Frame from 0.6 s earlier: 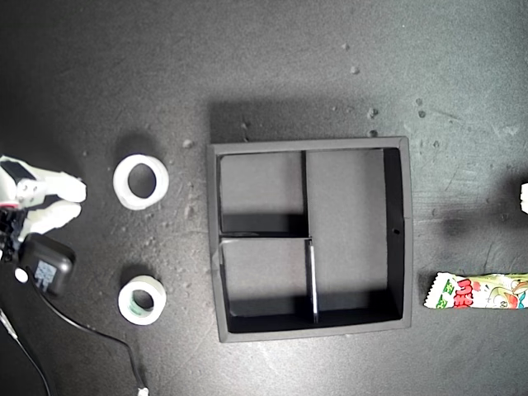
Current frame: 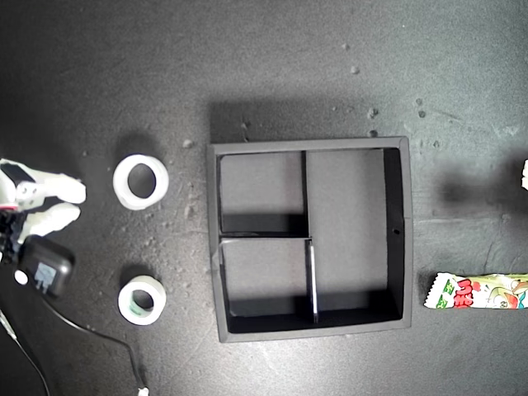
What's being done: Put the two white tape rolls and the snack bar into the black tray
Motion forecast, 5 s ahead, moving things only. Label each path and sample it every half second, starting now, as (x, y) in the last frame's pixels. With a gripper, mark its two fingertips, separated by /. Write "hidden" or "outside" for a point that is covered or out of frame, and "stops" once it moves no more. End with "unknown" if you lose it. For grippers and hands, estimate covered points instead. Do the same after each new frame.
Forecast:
larger white tape roll: (141, 181) (141, 181) (141, 181) (141, 181) (141, 181) (155, 184) (192, 190) (228, 196) (253, 197) (263, 191) (266, 188)
left gripper: (85, 195)/(79, 211) (108, 186)/(92, 213) (130, 178)/(104, 216) (153, 169)/(116, 218) (147, 175)/(116, 205) (157, 181)/(130, 199) (191, 188)/(168, 202) (225, 195)/(205, 205) (249, 196)/(228, 205) (257, 190)/(230, 202) (215, 225)/(187, 244)
right gripper: (524, 169)/(522, 182) (514, 172)/(512, 186) (505, 175)/(502, 189) (495, 178)/(493, 192) (496, 181)/(493, 196) (494, 196)/(494, 216) (488, 229)/(496, 260) (482, 262)/(497, 304) (480, 278)/(499, 329) (486, 269)/(501, 324) (501, 269)/(510, 313)

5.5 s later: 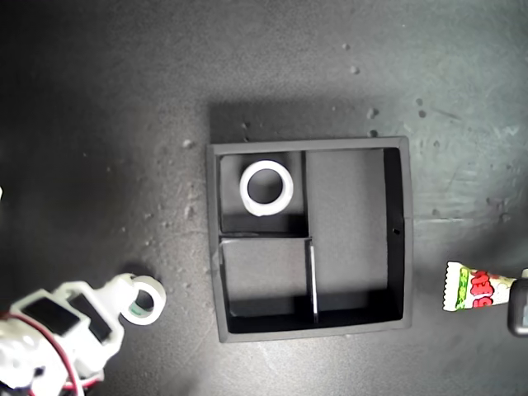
smaller white tape roll: (142, 300) (142, 300) (142, 300) (140, 298) (135, 292) (185, 291) (247, 293) (268, 293) (263, 291) stops
green wrapped snack bar: (518, 288) (509, 273) (500, 257) (476, 246) (429, 242) (399, 224) (373, 221) (363, 222) stops
left gripper: (139, 285)/(116, 316) (142, 292)/(122, 319) (146, 298)/(128, 322) (145, 298)/(130, 319) (138, 290)/(126, 309) (184, 291)/(168, 302) (246, 292)/(227, 300) (217, 256)/(201, 269) (128, 195)/(117, 217) (82, 196)/(78, 214) (91, 203)/(84, 222)
right gripper: (523, 275)/(524, 299) (510, 260)/(515, 279) (497, 245)/(507, 260) (467, 239)/(480, 250) (411, 248)/(424, 256) (379, 227)/(392, 237) (349, 221)/(376, 241) outside outside (526, 181)/(525, 195) (518, 179)/(518, 193)

